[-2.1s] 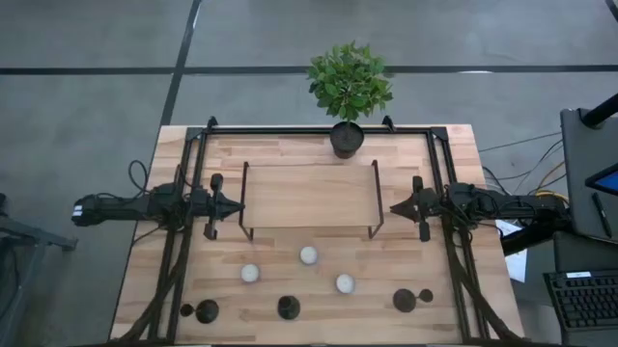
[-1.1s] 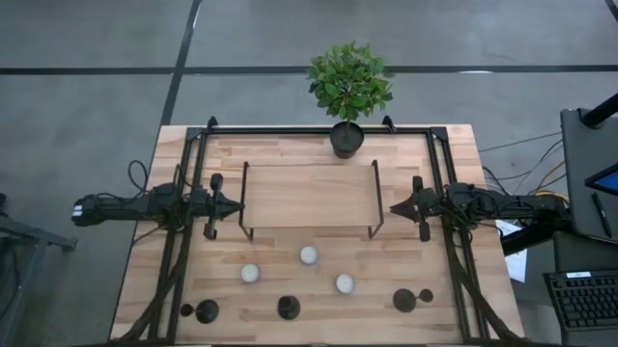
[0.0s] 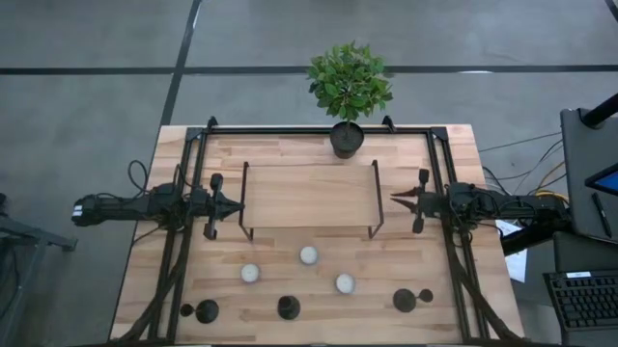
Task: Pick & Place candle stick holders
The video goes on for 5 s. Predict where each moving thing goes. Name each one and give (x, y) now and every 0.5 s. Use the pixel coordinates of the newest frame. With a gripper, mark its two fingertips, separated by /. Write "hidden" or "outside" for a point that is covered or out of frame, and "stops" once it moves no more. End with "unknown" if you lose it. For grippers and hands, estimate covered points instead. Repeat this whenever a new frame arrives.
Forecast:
robot's right gripper: (390, 198)/(390, 196) (390, 197)/(390, 196) (403, 190)/(402, 189) (402, 206)/(401, 205) (379, 245)/(378, 239) (402, 275)/(413, 257) (413, 300)/(426, 281) (419, 305)/(431, 288) (420, 304)/(430, 291) stops

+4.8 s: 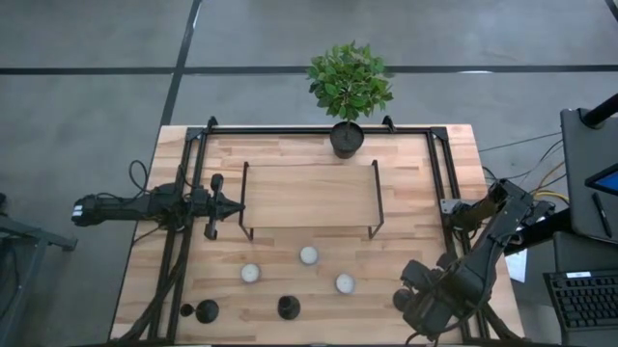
tall black candlestick holder: (412, 299) (413, 299) (407, 298) (386, 288) (355, 262) (338, 230) (335, 192) (341, 174) (350, 174) (354, 182) (359, 189)
robot's right gripper: (423, 301)/(429, 293) (423, 302)/(429, 293) (421, 300)/(426, 291) (399, 285)/(404, 276) (377, 256)/(381, 248) (362, 216)/(366, 209) (358, 176)/(363, 170) (366, 159)/(370, 153) (382, 169)/(385, 161) (386, 168)/(389, 160) (384, 173)/(387, 165)

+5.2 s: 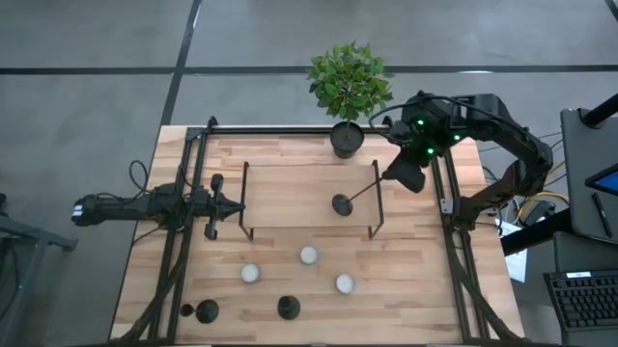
tall black candlestick holder: (361, 192) (370, 240) (402, 277) (408, 265) stops
robot's right gripper: (386, 178)/(388, 172) (397, 219)/(399, 212) (416, 261)/(421, 254) (419, 258)/(425, 251) (416, 259)/(424, 249) (414, 265)/(428, 248) (419, 279)/(433, 264) (407, 282)/(420, 269) (405, 284)/(416, 272) (412, 270)/(424, 260) (405, 262)/(415, 253)

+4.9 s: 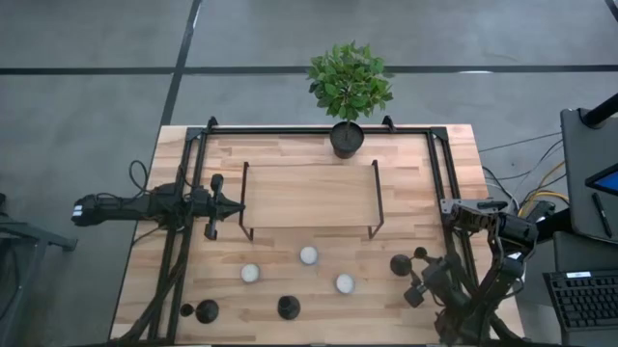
tall black candlestick holder: (408, 261) (406, 262) (405, 263) (397, 260) (389, 223) (366, 204) (347, 183) (342, 168) (356, 163) (361, 162) (362, 163)
robot's right gripper: (406, 262)/(417, 253) (402, 260)/(410, 253) (404, 259)/(404, 259) (395, 257)/(395, 256) (387, 219)/(388, 219) (364, 202)/(365, 202) (338, 182)/(338, 182) (338, 165)/(338, 164) (355, 160)/(355, 160) (358, 157)/(358, 157) (360, 158)/(360, 158)

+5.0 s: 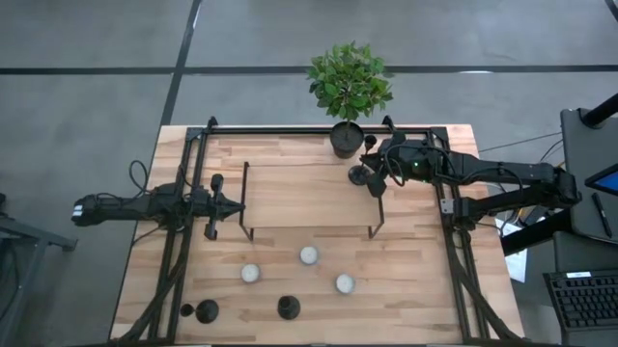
robot's left gripper: (245, 208)/(245, 209) (245, 208)/(245, 209) (245, 208)/(245, 209) (245, 208)/(245, 209) (245, 208)/(245, 209) (245, 208)/(245, 209) (245, 208)/(245, 208) (240, 197)/(240, 197) (224, 228)/(223, 228) (253, 278)/(253, 278) (266, 290)/(266, 294)
robot's right gripper: (360, 158)/(360, 158) (359, 161)/(362, 157) (362, 159)/(367, 151) (371, 180)/(375, 171) (371, 224)/(372, 215) (368, 261)/(368, 252) (370, 278)/(370, 277) (380, 272)/(380, 272) stops

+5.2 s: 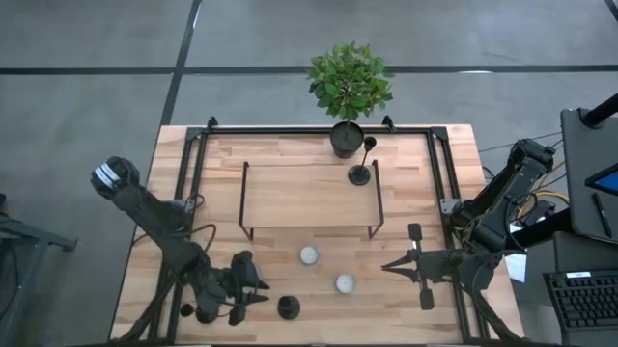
black candlestick holder: (289, 307) (289, 307) (289, 307) (292, 306) (301, 302) (311, 295) (321, 288) (324, 285) stops
robot's left gripper: (269, 290)/(268, 301) (280, 301)/(279, 314) (288, 298)/(287, 311) (290, 304)/(290, 309) (299, 302)/(298, 303) (312, 289)/(312, 290) (322, 284)/(322, 285) (324, 282)/(324, 283) (326, 281)/(326, 282) (326, 281)/(326, 282) (326, 276)/(326, 287)
robot's right gripper: (382, 268)/(382, 268) (382, 268)/(382, 268) (382, 268)/(382, 268) (382, 268)/(382, 268) (374, 271)/(374, 271) (349, 286)/(349, 285) (335, 295)/(331, 281) (328, 289)/(325, 277) (323, 290)/(320, 279) (321, 284)/(321, 283) (321, 284)/(321, 283)

